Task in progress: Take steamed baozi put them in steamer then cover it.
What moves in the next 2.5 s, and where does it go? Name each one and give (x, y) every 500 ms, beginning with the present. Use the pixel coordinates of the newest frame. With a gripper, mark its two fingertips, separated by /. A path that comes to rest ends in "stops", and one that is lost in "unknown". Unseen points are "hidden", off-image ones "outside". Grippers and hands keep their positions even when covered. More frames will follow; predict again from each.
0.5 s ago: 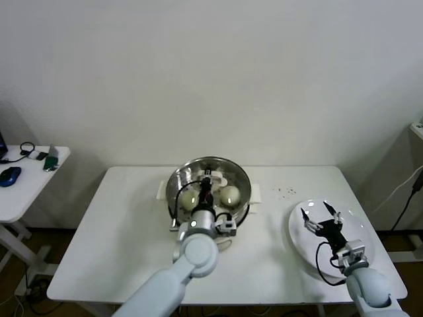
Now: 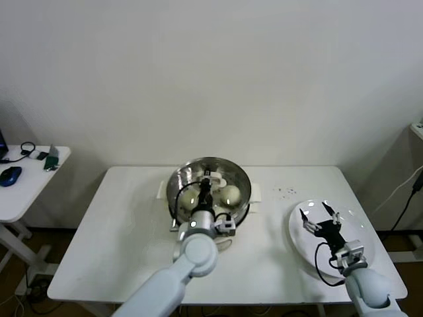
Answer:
robot's left gripper: (207, 168)/(207, 170) (206, 167)/(207, 173) (198, 162)/(201, 179) (181, 164)/(191, 183) (135, 182)/(158, 197) (97, 210)/(128, 214)

